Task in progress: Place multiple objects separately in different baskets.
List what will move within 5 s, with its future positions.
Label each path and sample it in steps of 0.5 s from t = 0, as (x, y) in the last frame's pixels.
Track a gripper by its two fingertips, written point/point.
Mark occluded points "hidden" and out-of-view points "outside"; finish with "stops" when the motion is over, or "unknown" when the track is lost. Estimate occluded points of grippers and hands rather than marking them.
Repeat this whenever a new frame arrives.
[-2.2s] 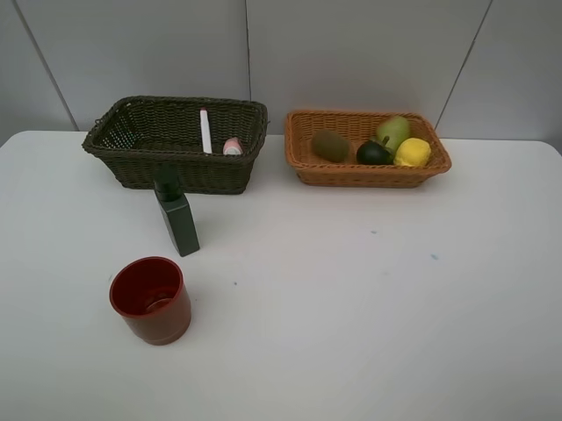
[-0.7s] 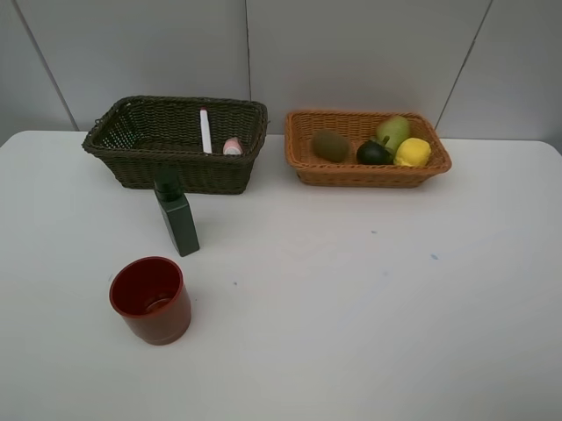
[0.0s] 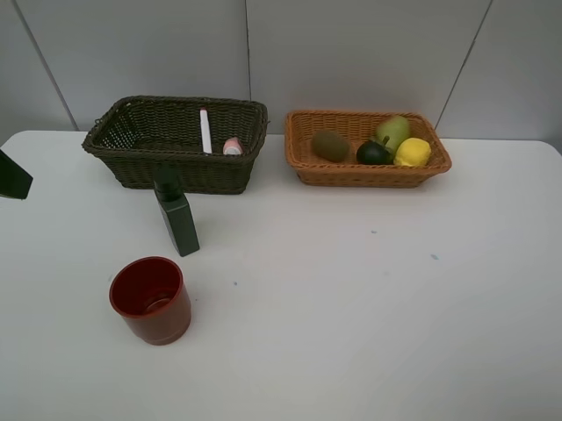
red cup: (151, 300) (151, 300) (151, 300) (151, 300) (151, 300) (151, 300) (151, 300) (150, 301) (147, 299) (150, 254) (153, 136)
gripper: (28, 191)/(31, 182) (94, 239)/(98, 230) (137, 266)/(141, 256) (139, 276)/(143, 262) (142, 287)/(145, 268) (147, 298)/(152, 276) (150, 300)/(154, 280) (145, 294)/(149, 283) (141, 288)/(144, 281) (139, 243)/(142, 235) (136, 129)/(140, 121)

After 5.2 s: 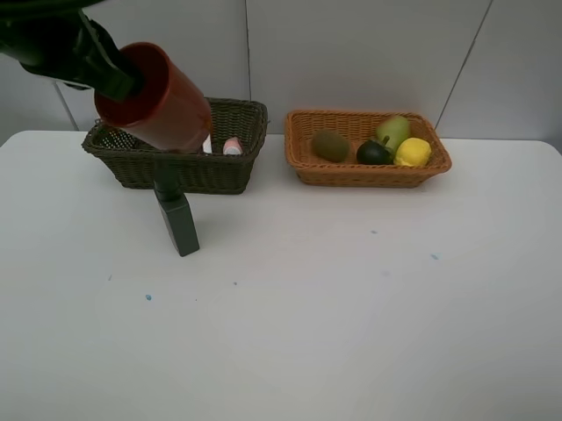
red cup: (154, 98) (165, 62) (146, 80) (125, 109) (130, 128) (132, 130) (137, 135) stops
gripper: (135, 92)/(140, 84) (157, 53)/(160, 46) (148, 65)/(150, 59) (131, 95)/(133, 90) (136, 118)/(138, 113) (137, 118)/(139, 111) (137, 117)/(140, 102) (135, 111)/(139, 95) (113, 78)/(112, 51) (115, 92)/(110, 63) (133, 143)/(133, 105)

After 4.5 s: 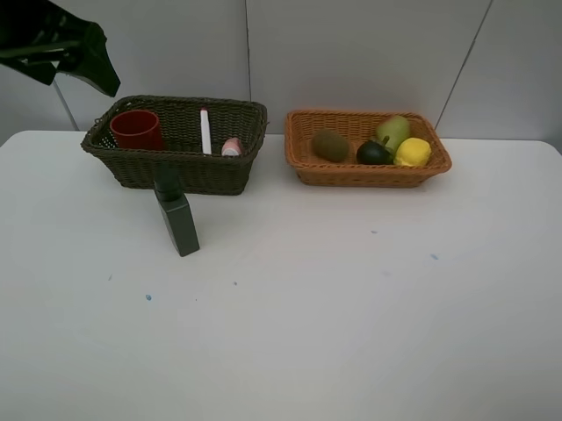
gripper: (115, 93)/(110, 63) (134, 144)/(134, 106) (136, 165)/(158, 130) (139, 186)/(182, 153) (140, 205)/(201, 176) (140, 219)/(199, 194) (144, 226)/(201, 204) (148, 225)/(203, 203) (148, 226)/(202, 206) (158, 220)/(196, 206) (164, 218)/(190, 209)

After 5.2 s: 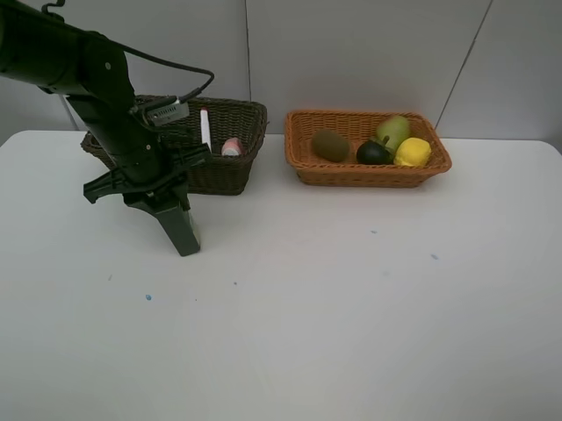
dark green bottle: (174, 216) (153, 198) (131, 124) (134, 57) (152, 89) (169, 122) (170, 137) (172, 137) (175, 137) stops
gripper: (162, 218)/(189, 210) (137, 196)/(169, 187) (113, 116)/(153, 110) (115, 47)/(154, 44) (134, 81)/(167, 78) (154, 115)/(181, 113) (156, 131)/(183, 129) (158, 132)/(184, 129) (151, 131)/(193, 125) (148, 132)/(197, 125) (138, 117)/(192, 111)

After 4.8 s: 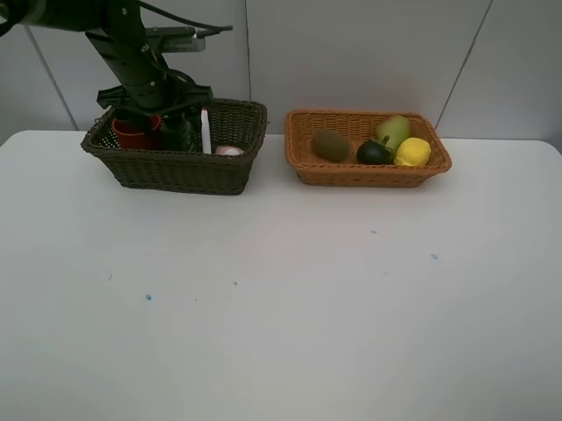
gripper: (147, 132)/(198, 125) (129, 100)/(185, 95) outside outside outside outside outside outside outside outside outside

